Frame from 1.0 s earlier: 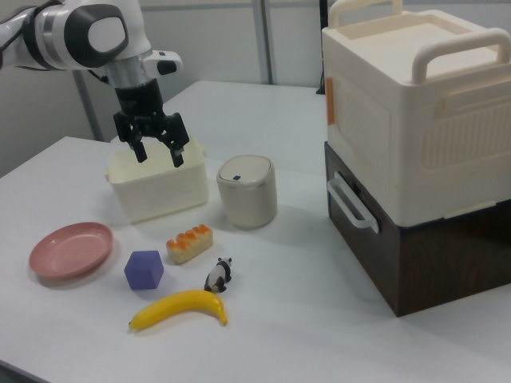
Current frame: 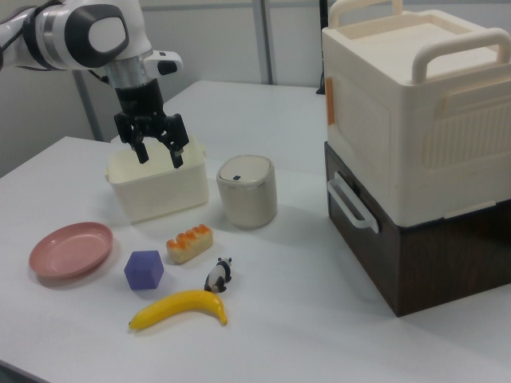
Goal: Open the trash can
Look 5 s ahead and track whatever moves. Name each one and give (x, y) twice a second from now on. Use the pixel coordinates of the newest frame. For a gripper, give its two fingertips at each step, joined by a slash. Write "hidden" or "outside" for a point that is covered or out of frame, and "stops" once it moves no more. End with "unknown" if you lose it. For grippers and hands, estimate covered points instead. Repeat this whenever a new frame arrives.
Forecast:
small beige trash can: (248, 191) (248, 191) (248, 191) (248, 191) (248, 191) (248, 190) (248, 188) (248, 186) (248, 183) stops
gripper: (180, 166)/(148, 162) (168, 170)/(162, 169) (166, 170)/(166, 170) (195, 162)/(195, 162) (229, 164)/(229, 164) (243, 172)/(242, 172) (242, 167)/(242, 167) (224, 157)/(223, 156) (186, 157)/(184, 157) (168, 161)/(157, 160) (175, 160)/(143, 157)

